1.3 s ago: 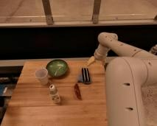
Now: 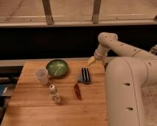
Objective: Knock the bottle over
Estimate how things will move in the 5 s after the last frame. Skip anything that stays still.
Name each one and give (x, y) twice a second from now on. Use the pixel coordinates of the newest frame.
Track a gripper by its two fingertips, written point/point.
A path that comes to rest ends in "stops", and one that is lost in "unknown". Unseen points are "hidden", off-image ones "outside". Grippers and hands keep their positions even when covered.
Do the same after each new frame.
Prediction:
robot's right gripper: (88, 67)/(101, 66) (88, 67)/(101, 66) (88, 67)/(101, 66) (87, 68)/(100, 66) (81, 74)/(94, 69) (74, 80)/(87, 73) (74, 81)/(87, 73) (70, 90)/(83, 80) (68, 98)/(80, 87) (63, 101)/(74, 90) (57, 106)/(67, 94)

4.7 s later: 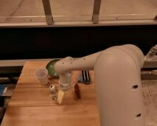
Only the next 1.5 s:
small white bottle: (55, 94) (53, 94) (54, 92) (55, 89)
robot's right gripper: (61, 103)/(71, 92) (56, 104)/(65, 91) (57, 93)/(67, 82) (53, 86)/(64, 77)

